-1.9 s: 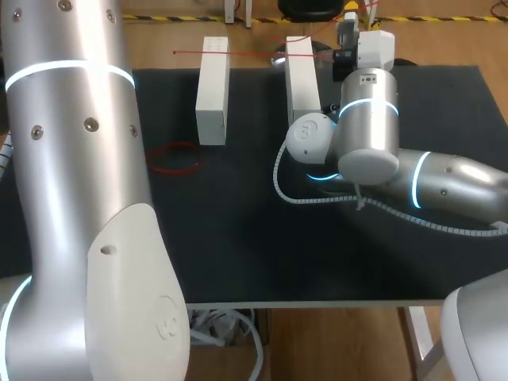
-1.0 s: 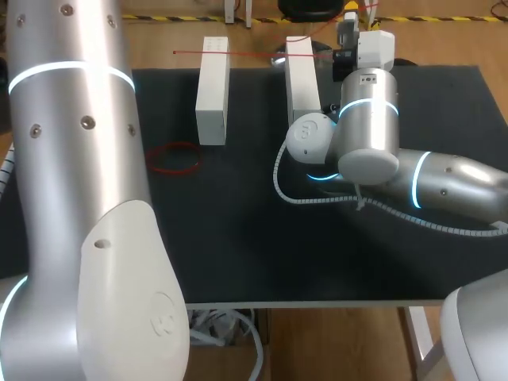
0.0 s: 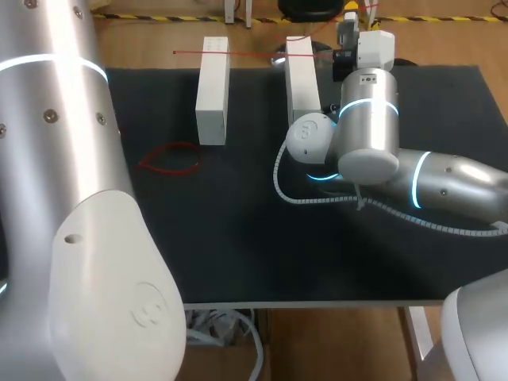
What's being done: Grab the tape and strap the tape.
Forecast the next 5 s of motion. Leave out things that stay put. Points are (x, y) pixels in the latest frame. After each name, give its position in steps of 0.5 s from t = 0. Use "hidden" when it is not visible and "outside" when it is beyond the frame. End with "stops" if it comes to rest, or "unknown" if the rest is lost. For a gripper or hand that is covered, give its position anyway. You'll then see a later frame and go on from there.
red zip tie: (321, 27) (317, 28) (312, 30) (310, 30) (310, 30) (308, 28) (308, 19) (306, 19) hidden hidden (295, 11)
robot's right gripper: (353, 9) (345, 10) outside outside outside outside outside outside outside outside outside

